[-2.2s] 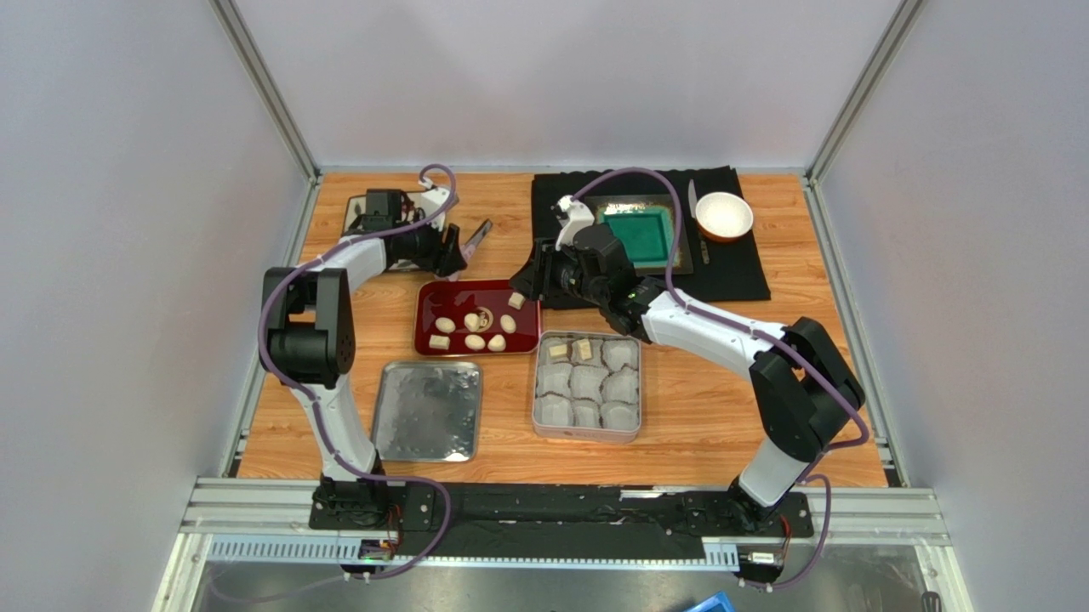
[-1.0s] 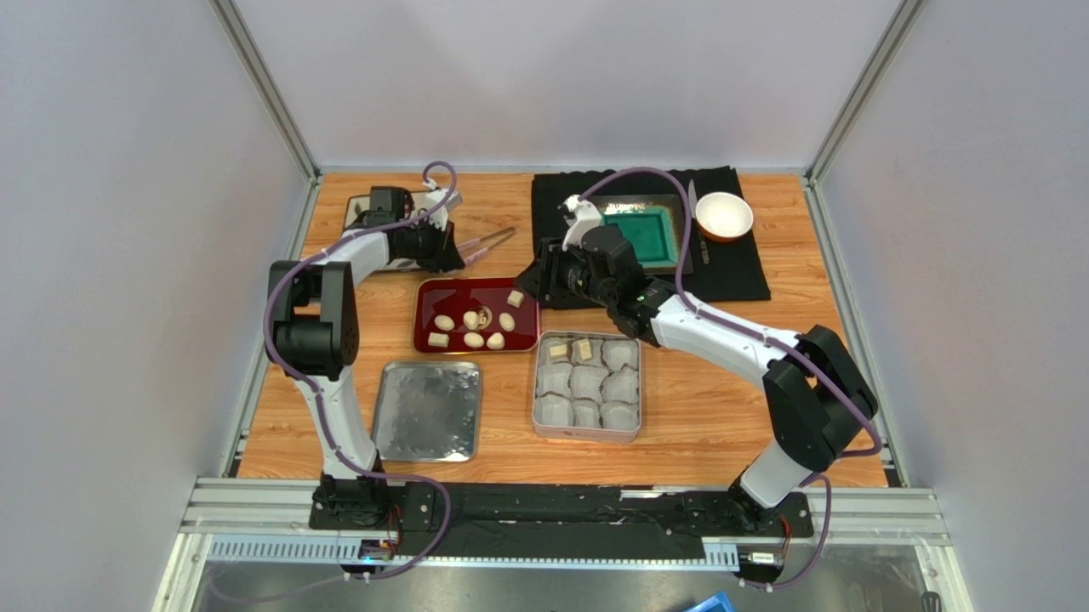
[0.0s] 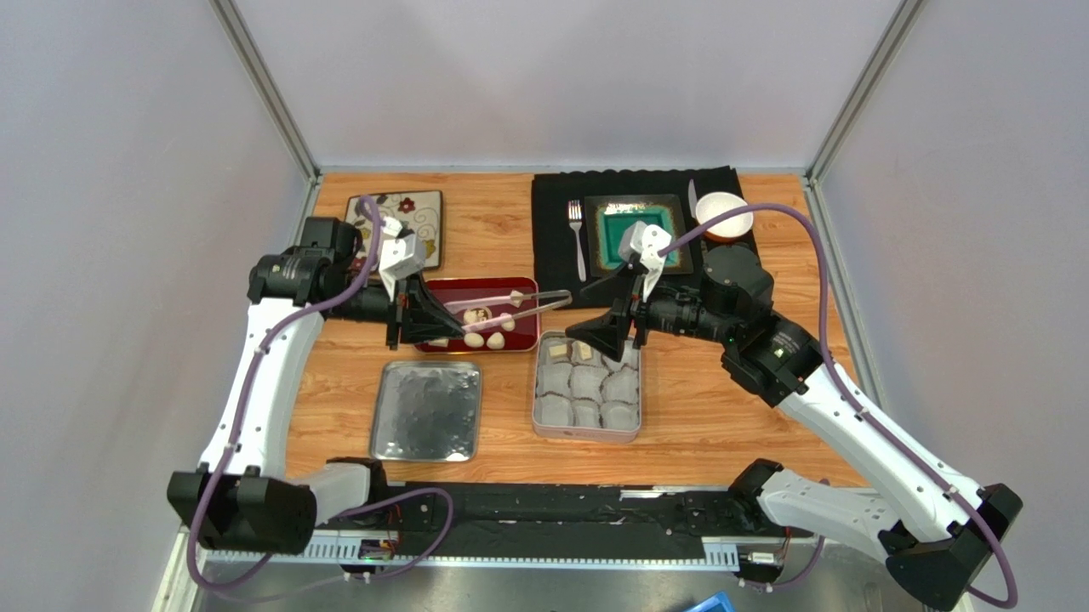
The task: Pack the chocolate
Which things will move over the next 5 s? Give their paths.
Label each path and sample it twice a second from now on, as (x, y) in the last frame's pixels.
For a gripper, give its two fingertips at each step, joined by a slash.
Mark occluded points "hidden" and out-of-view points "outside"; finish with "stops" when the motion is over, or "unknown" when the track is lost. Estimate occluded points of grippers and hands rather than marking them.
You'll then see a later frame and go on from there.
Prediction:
pink-tipped metal tongs: (505, 309) (515, 323) (523, 326) (527, 327) (529, 330) (530, 331) (532, 332) (535, 333) (539, 320) (536, 298) (531, 286)
robot's left gripper: (466, 331)/(466, 331) (475, 346)/(475, 346) (481, 348)/(481, 348) (481, 355)/(481, 355) (481, 356)/(481, 356) (484, 351)/(484, 351) (484, 352)/(484, 352) (487, 340)/(485, 350) (477, 304)/(481, 318) (428, 331)/(443, 336) (412, 341)/(427, 344)
robot's right gripper: (566, 331)/(579, 296) (559, 354)/(566, 314) (536, 344)/(542, 307) (522, 341)/(529, 308) (524, 352)/(531, 321) (529, 356)/(534, 329) (530, 343)/(533, 329) (532, 341)/(534, 333) (536, 328)/(540, 321) (526, 297)/(531, 293) (527, 284)/(532, 281)

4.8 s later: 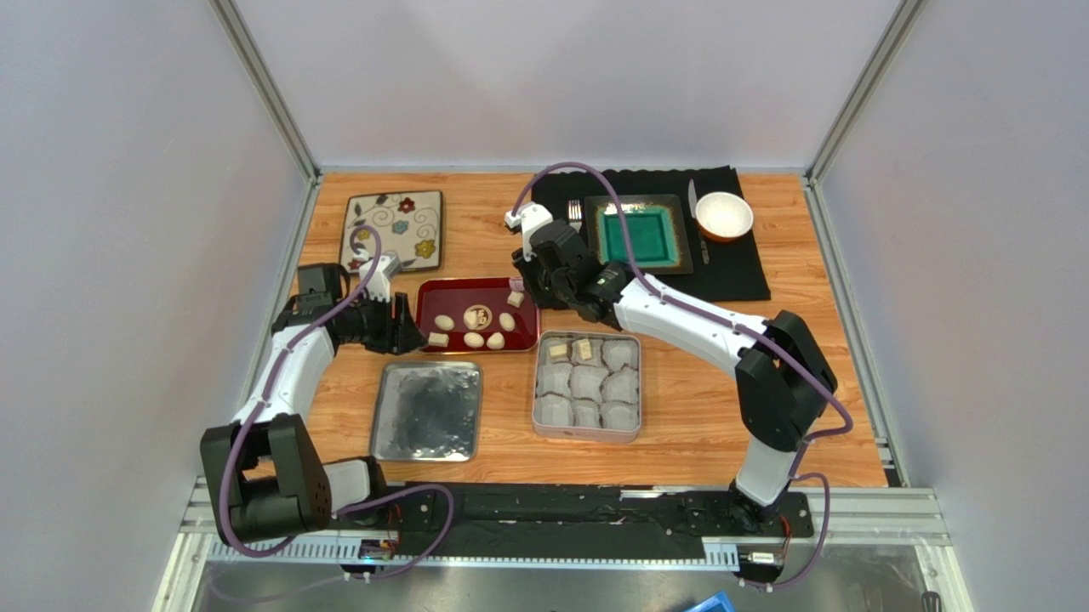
pink-tipped metal tongs: (533, 286) (528, 287) (526, 290) (525, 294) (523, 292) (522, 291) (522, 291) (519, 292) (519, 292) (521, 299) (522, 306)
robot's left gripper: (412, 337)/(427, 340) (412, 340)/(427, 344) (412, 338)/(428, 342) (413, 338)/(429, 342) (414, 337)/(429, 341) (405, 328)/(421, 332) (396, 317)/(416, 318) (408, 311)/(421, 312) (416, 312)/(419, 312) stops
robot's right gripper: (527, 286)/(532, 283) (523, 284)/(532, 279) (521, 286)/(532, 280) (521, 290)/(532, 284) (521, 296)/(532, 290) (521, 296)/(532, 290) (519, 297)/(529, 291) (517, 296)/(527, 291) (517, 295)/(528, 289) (520, 295)/(531, 290) (520, 307)/(531, 301)

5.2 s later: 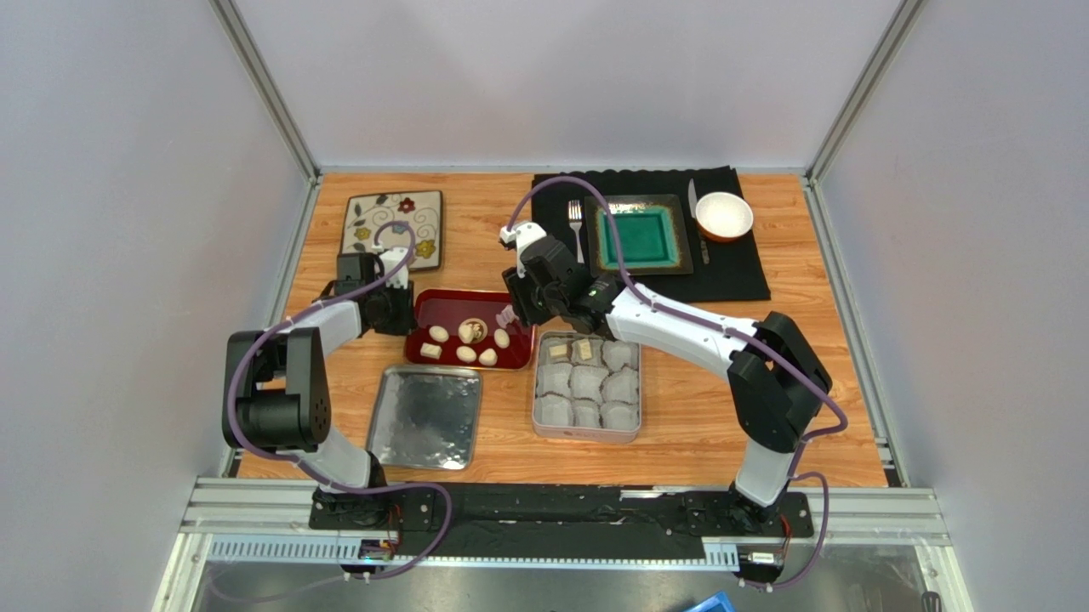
pink-tipped metal tongs: (522, 309) (522, 314) (517, 305) (518, 308) (517, 290) (519, 270) (521, 264) stops
robot's right gripper: (517, 310)/(528, 304) (517, 308)/(528, 302) (508, 291)/(518, 286) (503, 287)/(515, 280) (498, 279)/(506, 275) (514, 249)/(524, 245) (532, 258)/(542, 254) (525, 269)/(534, 262) (523, 267)/(532, 260) (528, 275)/(535, 270) (531, 271)/(532, 271)

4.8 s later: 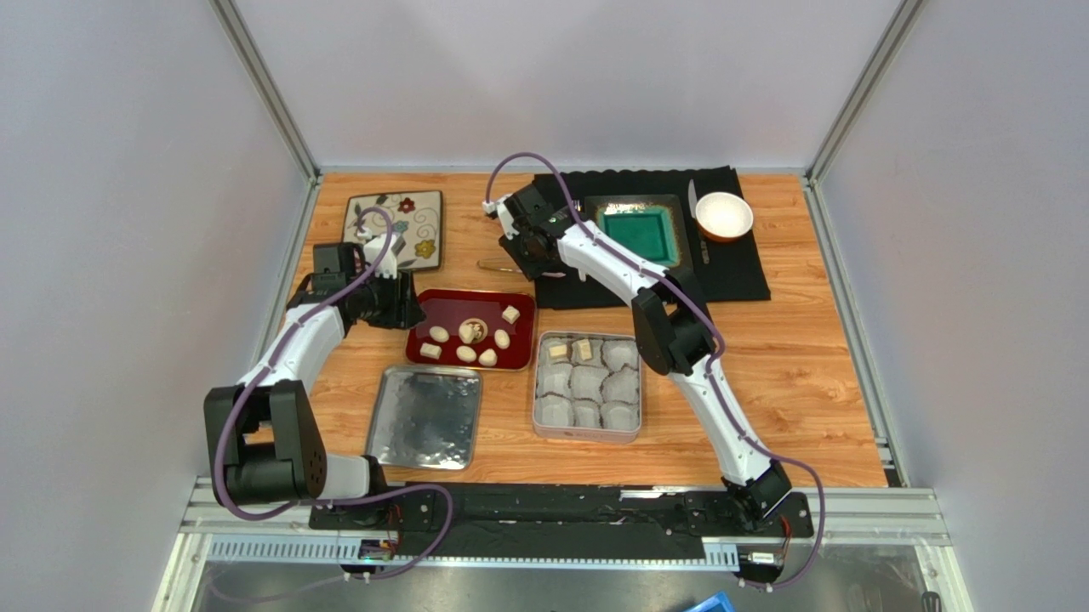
pink-tipped metal tongs: (521, 269) (525, 250) (514, 227) (484, 216) (470, 218) (455, 226) (449, 225) (432, 232) (425, 238) (430, 242) (456, 316)
robot's left gripper: (407, 313)/(426, 315) (406, 310)/(425, 312) (411, 304)/(429, 306) (451, 293)/(455, 300) (450, 293)/(452, 304) (449, 281)/(452, 295) (451, 283)/(452, 299) (452, 287)/(453, 298) (453, 291)/(453, 295) (455, 303)/(455, 303) (449, 355)/(449, 355)
robot's right gripper: (530, 275)/(535, 271) (532, 270)/(532, 270) (529, 240)/(529, 240) (489, 229)/(489, 229) (475, 231)/(475, 231) (462, 239)/(462, 239) (454, 240)/(454, 240) (438, 251)/(438, 251) (434, 254)/(434, 254) (442, 265)/(442, 265) (510, 291)/(525, 250)

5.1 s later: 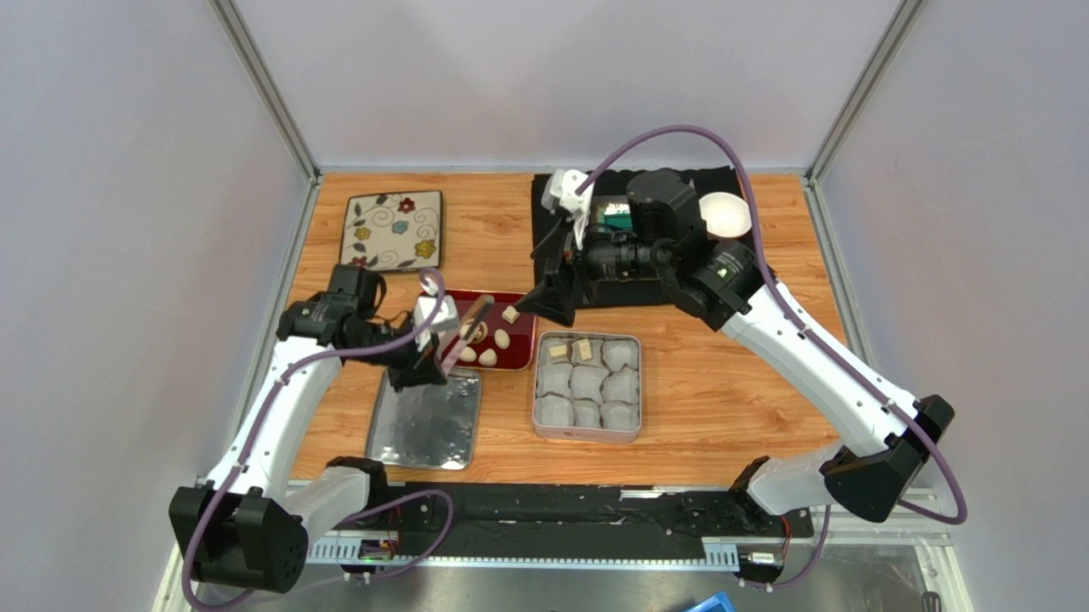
pink-tipped metal tongs: (463, 337) (468, 378) (468, 381) (473, 378) (475, 377) (475, 377) (475, 375) (475, 373) (475, 372) (478, 366) (496, 342)
robot's left gripper: (448, 378)/(448, 378) (439, 411)/(439, 411) (443, 409)/(443, 409) (447, 401)/(447, 401) (447, 402)/(447, 402) (445, 405)/(445, 405) (446, 403)/(446, 403) (447, 403)/(447, 403) (447, 403)/(447, 403) (445, 396)/(445, 402) (437, 347)/(443, 361)
robot's right gripper: (516, 306)/(530, 259) (501, 386)/(505, 334) (476, 410)/(477, 353) (461, 406)/(466, 352) (455, 406)/(460, 358) (458, 396)/(462, 362) (466, 399)/(468, 368) (459, 394)/(462, 364) (459, 389)/(461, 368) (459, 384)/(461, 372) (491, 347)/(494, 338)

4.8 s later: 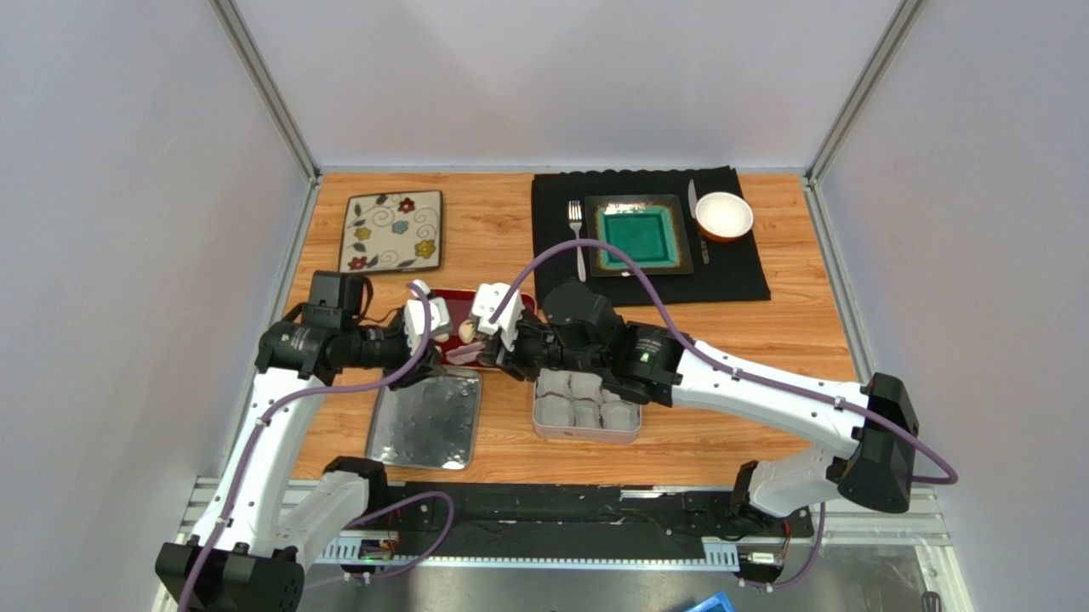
pink-tipped metal tongs: (485, 352) (520, 320) (526, 303) (519, 296) (516, 301) (517, 307) (511, 312) (491, 316) stops
robot's left gripper: (443, 359)/(446, 370) (422, 336)/(432, 348) (402, 341)/(413, 348) (399, 338)/(410, 344) (399, 338)/(410, 343) (400, 338)/(411, 344) (401, 338)/(412, 344) (402, 339)/(413, 344) (407, 331)/(419, 337) (439, 316)/(447, 328) (445, 307)/(449, 320)
robot's right gripper: (478, 357)/(481, 346) (511, 323)/(516, 317) (517, 303)/(523, 299) (508, 291)/(516, 286) (505, 293)/(517, 287) (507, 300)/(521, 294) (511, 298)/(526, 291) (510, 299)/(526, 292) (518, 303)/(532, 297) (521, 310)/(535, 304) (517, 302)/(530, 296)

